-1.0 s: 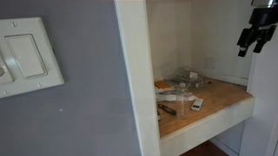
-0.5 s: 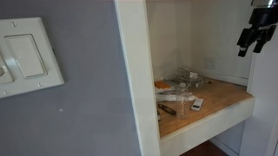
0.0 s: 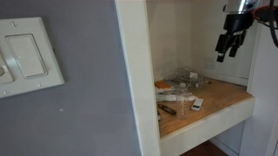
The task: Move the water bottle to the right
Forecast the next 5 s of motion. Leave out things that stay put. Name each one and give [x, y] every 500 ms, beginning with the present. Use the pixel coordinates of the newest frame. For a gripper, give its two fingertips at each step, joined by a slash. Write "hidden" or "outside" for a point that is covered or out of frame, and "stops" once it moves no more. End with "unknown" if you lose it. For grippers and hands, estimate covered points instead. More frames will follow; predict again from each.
clear plastic water bottle: [182, 101] [182, 101] [182, 101] [182, 101] [182, 101] [190, 93] [200, 83] [208, 74] [215, 69] [221, 64] [229, 62]
gripper: [232, 57]/[221, 61] [203, 63]/[194, 69] [192, 72]/[184, 79] [188, 78]/[181, 84] [186, 81]/[180, 86] [183, 84]/[180, 87] [187, 77]/[185, 79] [217, 52]/[213, 54] [227, 46]/[222, 47] [226, 46]/[221, 48] [235, 48]/[228, 49]

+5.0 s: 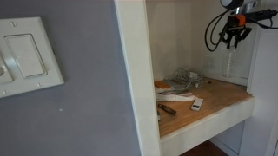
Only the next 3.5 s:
clear plastic water bottle: [229, 62] [234, 66] [234, 71] [234, 75] stops
gripper: [235, 48]/[228, 49] [238, 53]/[232, 53] [237, 58]/[232, 59] [238, 62]/[232, 62] [238, 65]/[232, 65] [239, 59]/[226, 59] [228, 53]/[212, 54] [228, 53]/[211, 55]

